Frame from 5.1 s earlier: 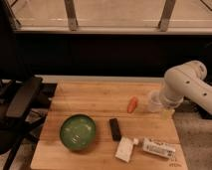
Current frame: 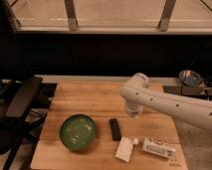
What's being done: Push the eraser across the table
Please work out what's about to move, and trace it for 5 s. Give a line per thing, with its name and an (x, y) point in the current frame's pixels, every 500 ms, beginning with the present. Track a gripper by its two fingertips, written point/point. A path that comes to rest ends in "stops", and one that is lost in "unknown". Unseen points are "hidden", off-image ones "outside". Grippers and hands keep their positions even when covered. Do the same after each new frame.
black eraser: (115, 129) (115, 129) (114, 129) (113, 129) (113, 129) (112, 129) (112, 129) (111, 129) (110, 129) stops
robot's right gripper: (132, 121)/(131, 117) (132, 123)/(130, 118) (128, 124)/(126, 120) (123, 125)/(121, 121) (121, 125)/(119, 121) (124, 132)/(122, 128) (118, 130)/(116, 127) (116, 128)/(114, 124) (108, 124)/(106, 120) (117, 126)/(115, 122) (119, 134)/(117, 130)

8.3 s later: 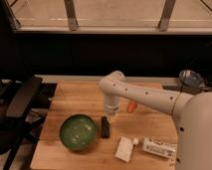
black eraser: (105, 127) (105, 127) (104, 127) (103, 127) (101, 126) (101, 126) (101, 126) (101, 126) (101, 126) (96, 126) (92, 126)
green bowl: (78, 133) (78, 133) (78, 133) (78, 133) (78, 133) (78, 133) (78, 133) (78, 133) (78, 133) (74, 134) (70, 135)
robot's right gripper: (112, 124)/(109, 121) (117, 128)/(114, 124) (116, 136)/(114, 132) (112, 134)/(109, 130) (106, 128)/(104, 125) (108, 125)/(107, 124) (112, 125)/(112, 124) (109, 130)/(109, 130) (109, 131)/(108, 131) (101, 130)/(100, 129) (93, 126)/(92, 125)

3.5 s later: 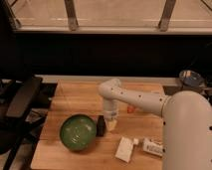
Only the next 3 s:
black eraser: (101, 126) (101, 126) (96, 126) (92, 126) (89, 125) stops
green bowl: (78, 133) (78, 133) (74, 134) (70, 135) (68, 136) stops
robot's right gripper: (109, 130)/(109, 130) (109, 131)/(108, 131) (101, 130)/(100, 129) (93, 126)/(92, 125) (95, 124)/(94, 123) (92, 123)/(92, 122) (93, 124)/(92, 123)

